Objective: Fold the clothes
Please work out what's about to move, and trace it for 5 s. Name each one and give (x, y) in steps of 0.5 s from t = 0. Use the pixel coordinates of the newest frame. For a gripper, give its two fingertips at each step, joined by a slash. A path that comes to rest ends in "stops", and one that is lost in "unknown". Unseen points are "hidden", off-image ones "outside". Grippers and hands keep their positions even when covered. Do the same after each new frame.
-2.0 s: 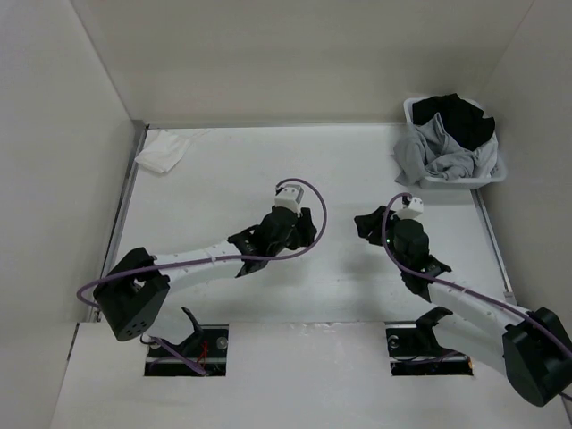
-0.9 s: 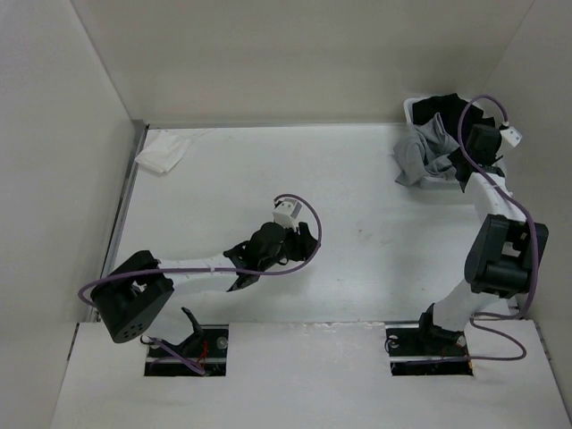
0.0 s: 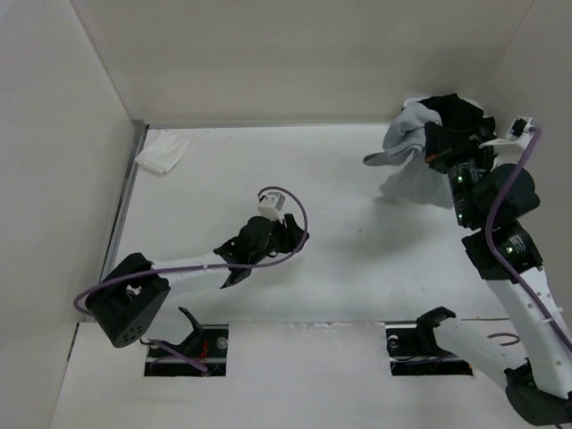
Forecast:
grey tank top: (414, 161) (307, 217) (319, 198) (323, 193) (325, 191) (323, 216) (320, 245) (315, 249) (310, 220) stops
robot's left gripper: (296, 232)/(308, 233) (247, 208)/(258, 205) (237, 224)/(247, 220) (279, 253)/(292, 256) (290, 243)/(297, 245) (275, 219)/(278, 218) (255, 212)/(257, 211) (242, 232)/(243, 230) (233, 228)/(235, 226) (216, 247)/(223, 239) (216, 249)/(226, 241)
robot's right gripper: (429, 121)/(429, 121) (352, 133)/(352, 133) (343, 141)/(350, 145) (344, 193)/(346, 194) (336, 218)/(342, 222) (343, 207)/(343, 207) (330, 228)/(335, 228) (351, 268)/(362, 270) (345, 212)/(347, 213) (353, 247)/(359, 249) (355, 257)/(361, 260)

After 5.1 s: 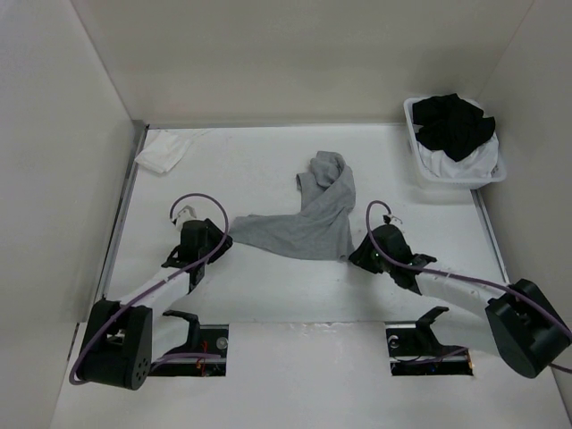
grey tank top: (309, 218) (311, 218) (311, 218) (311, 218) (312, 218) (314, 218) (316, 218) (315, 218) (315, 216) (326, 206) (293, 218)
robot's left gripper: (219, 246)/(229, 238) (221, 243)/(230, 238) (223, 241)/(230, 237) (224, 238)/(227, 236) (229, 239)/(231, 238) (230, 257)/(238, 253) (234, 250)/(242, 246) (234, 246)/(237, 245) (211, 200)/(214, 199) (138, 137)/(140, 136) (201, 109)/(203, 107)
robot's right gripper: (350, 257)/(355, 259) (363, 243)/(363, 243) (366, 242)/(366, 242) (365, 241)/(365, 241) (364, 240)/(364, 240) (379, 234)/(379, 234) (377, 236)/(377, 236) (377, 235)/(377, 235) (383, 222)/(383, 222) (480, 135)/(480, 135) (368, 84)/(368, 84)

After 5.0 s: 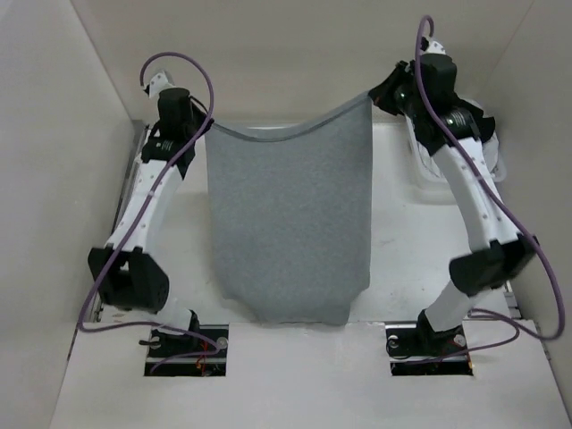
grey tank top: (290, 219) (290, 58) (293, 170) (286, 225) (286, 228) (290, 213) (293, 197) (292, 198) (289, 203) (285, 228) (287, 240)
robot's left gripper: (202, 115)/(205, 113) (126, 15)/(129, 12) (194, 191)/(196, 189) (196, 241)/(198, 239) (216, 167)/(218, 165) (218, 175)/(225, 168) (208, 232)/(217, 222) (214, 227)/(218, 223) (215, 222)/(217, 221) (169, 184)/(170, 183) (209, 186)/(211, 184)
robot's right gripper: (372, 90)/(372, 90) (422, 2)/(422, 2) (367, 218)/(367, 218) (353, 299)/(353, 299) (372, 180)/(372, 180) (362, 175)/(365, 177) (357, 239)/(363, 242) (354, 243)/(358, 246) (351, 238)/(351, 238) (396, 215)/(396, 215) (368, 181)/(368, 181)

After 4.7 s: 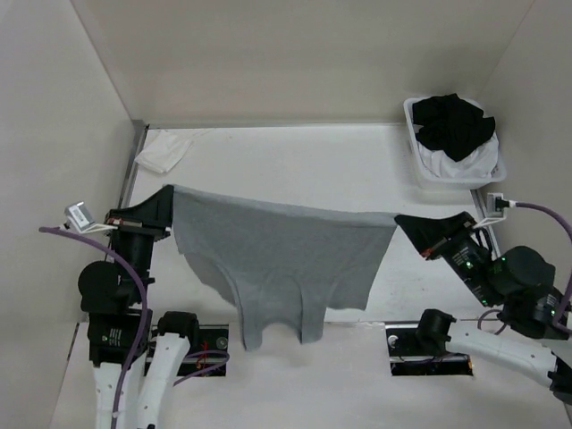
grey tank top: (282, 259) (292, 225) (296, 214) (296, 222) (297, 224) (303, 224) (308, 223) (295, 225) stops
robot's left gripper: (169, 184)/(171, 183) (214, 186)/(215, 184) (219, 175)/(221, 174) (218, 231)/(221, 228) (209, 240)/(215, 234) (232, 233)/(238, 228) (243, 228)/(249, 224) (225, 229)/(230, 225) (227, 239)/(233, 233) (226, 232)/(235, 226) (220, 237)/(230, 230)
robot's right gripper: (397, 213)/(397, 213) (362, 176)/(362, 176) (367, 182)/(367, 182) (374, 232)/(374, 233) (367, 227)/(372, 232) (377, 209)/(377, 209) (322, 195)/(322, 195) (264, 231)/(268, 231) (340, 207)/(340, 207) (367, 232)/(372, 235) (367, 231)/(374, 235)

